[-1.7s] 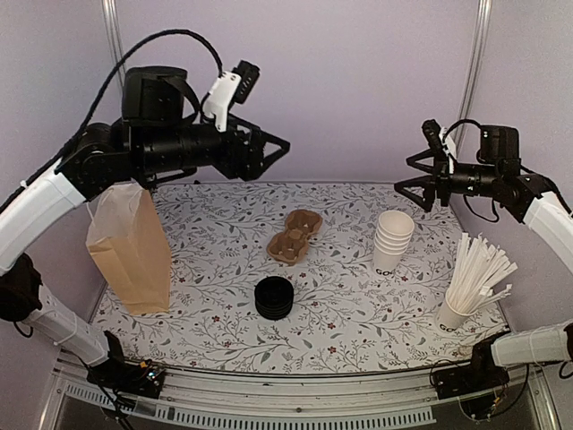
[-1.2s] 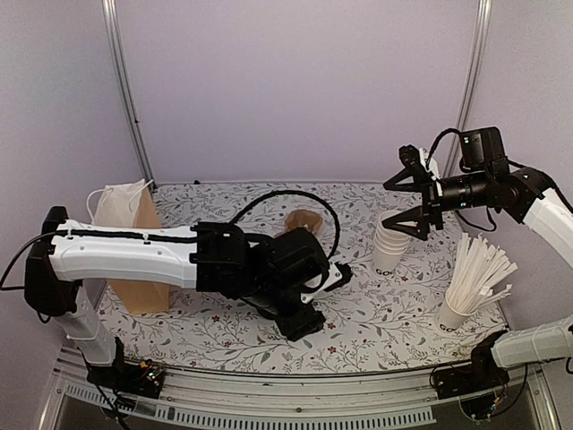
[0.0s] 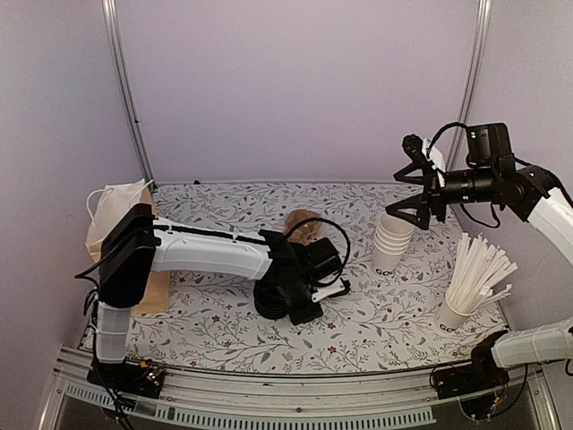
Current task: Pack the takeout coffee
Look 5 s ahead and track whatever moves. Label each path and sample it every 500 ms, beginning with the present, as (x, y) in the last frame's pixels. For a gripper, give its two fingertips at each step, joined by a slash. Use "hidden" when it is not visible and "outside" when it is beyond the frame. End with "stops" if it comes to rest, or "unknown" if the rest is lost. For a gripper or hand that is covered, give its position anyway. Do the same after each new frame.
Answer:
stack of black lids: (273, 299) (261, 291) (239, 263) (224, 239) stops
black cup lid: (273, 294) (261, 285) (239, 258) (224, 234) stops
black cup lid: (273, 290) (261, 282) (239, 255) (224, 232) stops
white paper cup: (394, 232) (394, 232) (394, 232) (394, 232) (394, 232) (394, 232) (394, 232) (394, 230) (393, 222) (392, 202) (392, 191)
stack of white paper cups: (391, 246) (391, 246) (391, 246) (391, 246) (391, 246) (391, 246) (391, 246) (391, 246) (389, 242) (386, 231) (385, 225)
robot's left gripper: (308, 316)/(308, 316) (290, 312)/(290, 312) (250, 282)/(250, 283) (237, 251)/(237, 251) (270, 221)/(281, 233) (298, 178)/(321, 197) (292, 184)/(316, 203) (290, 181)/(314, 199) (292, 184)/(315, 201) (294, 189)/(317, 205) (294, 189)/(317, 205)
robot's right gripper: (387, 210)/(396, 178) (387, 210)/(395, 178) (386, 213)/(395, 181) (386, 216)/(394, 184) (391, 210)/(402, 185) (393, 230)/(399, 215) (389, 234)/(393, 223) (389, 235)/(390, 231) (389, 227)/(389, 227) (388, 204)/(388, 204) (387, 190)/(387, 190)

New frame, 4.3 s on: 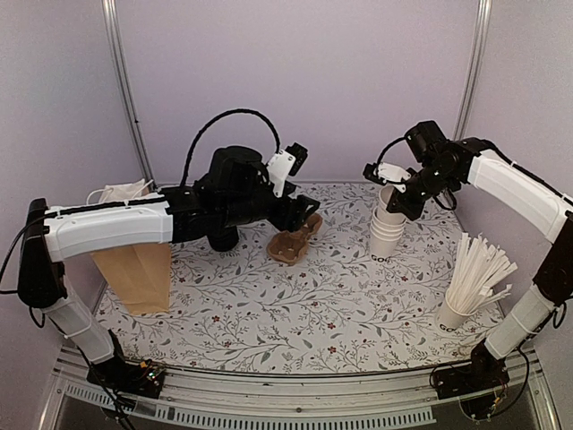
white paper cup: (392, 206) (392, 195) (384, 196) (353, 236) (322, 294) (318, 308) stops
stack of white paper cups: (386, 234) (385, 227) (385, 222) (385, 220) hidden (385, 220) stops
robot's left gripper: (293, 188)/(317, 205) (294, 189)/(318, 205) (291, 184)/(315, 202) (265, 175)/(293, 189) (249, 186)/(277, 197) (248, 199)/(276, 210) (252, 202)/(278, 214) (306, 215)/(322, 235) (378, 233)/(395, 253) (258, 198)/(275, 202) (225, 224)/(239, 228)
robot's right gripper: (389, 209)/(389, 209) (387, 197)/(387, 197) (393, 182)/(393, 182) (356, 252)/(356, 252) (324, 308)/(324, 308) (321, 318)/(321, 318) (328, 312)/(323, 295) (409, 185)/(415, 173) (424, 185)/(432, 177) (421, 196)/(428, 188) (419, 200)/(426, 191)

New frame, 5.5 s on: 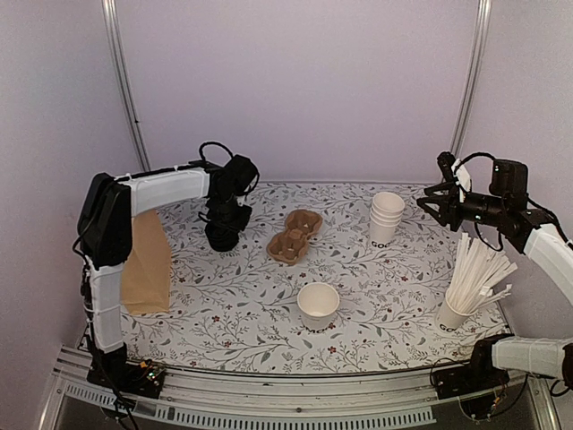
black cup lid: (221, 231) (223, 230) (223, 222) (223, 206) (194, 235) (191, 245) (191, 245) (191, 245) (191, 244) (189, 241) (219, 228)
black cup lid: (221, 228) (223, 228) (223, 219) (222, 203) (189, 235) (179, 240) stops
robot's left gripper: (229, 226)/(237, 229) (232, 229)/(236, 230) (232, 228)/(234, 229) (237, 203)/(238, 204) (232, 221)/(233, 221) (207, 228)/(226, 233) (178, 233)/(206, 238) (177, 239)/(205, 245) (178, 241)/(203, 247) (179, 241)/(201, 246) (195, 219)/(218, 225)

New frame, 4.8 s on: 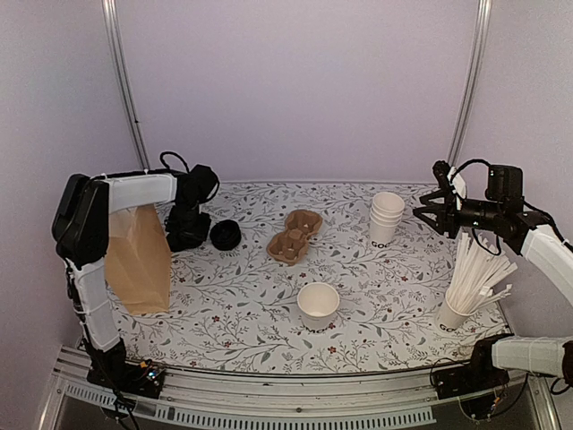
black cup lid: (186, 238) (269, 213) (313, 260) (321, 285) (320, 292) (320, 298) (320, 300) (319, 298) (321, 295) stops
robot's left gripper: (178, 233)/(200, 239) (252, 208)/(275, 220) (303, 254)/(320, 275) (310, 274)/(325, 297) (309, 281)/(323, 305) (310, 285)/(323, 308) (311, 289)/(323, 312) (306, 286)/(319, 308) (311, 285)/(324, 306) stops
robot's right gripper: (415, 211)/(421, 200) (414, 212)/(421, 201) (414, 212)/(421, 201) (414, 212)/(421, 201) (414, 212)/(421, 201) (414, 212)/(421, 201) (414, 213)/(421, 201) (416, 205)/(421, 194) (386, 237)/(385, 221) (359, 315)/(355, 303) (340, 308)/(337, 296)

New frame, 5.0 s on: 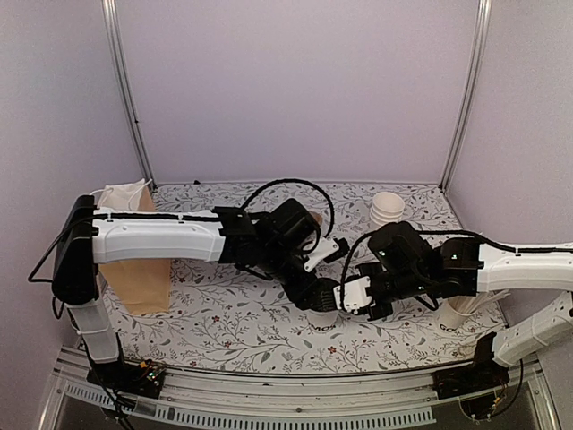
black cup lid: (323, 295) (323, 295) (323, 295) (323, 295) (323, 295) (319, 294) (318, 295) (316, 296) (316, 297) (315, 297) (311, 299)
white paper cup: (322, 307) (322, 307) (322, 307) (322, 307) (322, 307) (319, 307) (318, 307) (316, 308) (316, 308) (316, 308) (310, 312)
robot's right gripper: (339, 307)/(337, 295) (336, 306)/(333, 296) (340, 315)/(336, 303) (343, 317)/(339, 305) (339, 314)/(336, 303) (330, 313)/(329, 310) (329, 314)/(327, 306) (342, 329)/(337, 317) (342, 323)/(337, 307) (332, 313)/(327, 289) (329, 318)/(325, 298)

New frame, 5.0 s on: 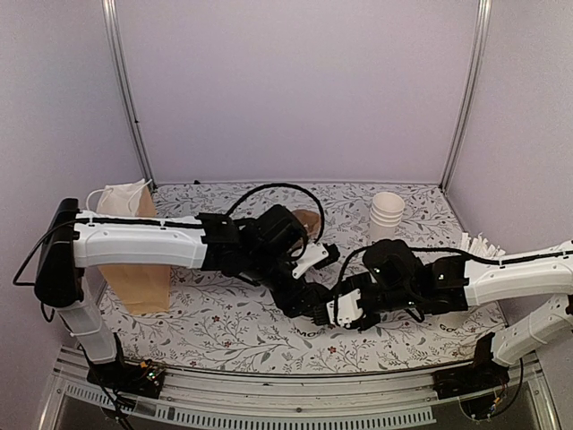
black cup lid: (311, 299) (310, 299) (303, 301) (296, 303) (296, 303) (296, 303) (296, 303) (298, 302) (299, 301) (300, 301) (297, 296)
white paper cup: (310, 312) (306, 313) (301, 313) (296, 313) (296, 313) (296, 313) (296, 313) (298, 312) (299, 311) (300, 311) (297, 307)
robot's left gripper: (304, 286)/(318, 310) (295, 268)/(313, 291) (245, 287)/(269, 283) (246, 307)/(261, 301) (268, 307)/(278, 301) (269, 307)/(277, 302) (270, 312)/(279, 307) (274, 314)/(282, 309) (277, 316)/(285, 311) (285, 322)/(290, 319) (277, 310)/(290, 308)
robot's right gripper: (329, 318)/(325, 298) (330, 319)/(325, 298) (328, 317)/(323, 292) (323, 260)/(324, 250) (325, 295)/(325, 290) (318, 298)/(319, 295) (317, 298)/(317, 295) (316, 294)/(317, 292) (314, 292)/(315, 289) (312, 291)/(314, 289) (310, 283)/(312, 279)

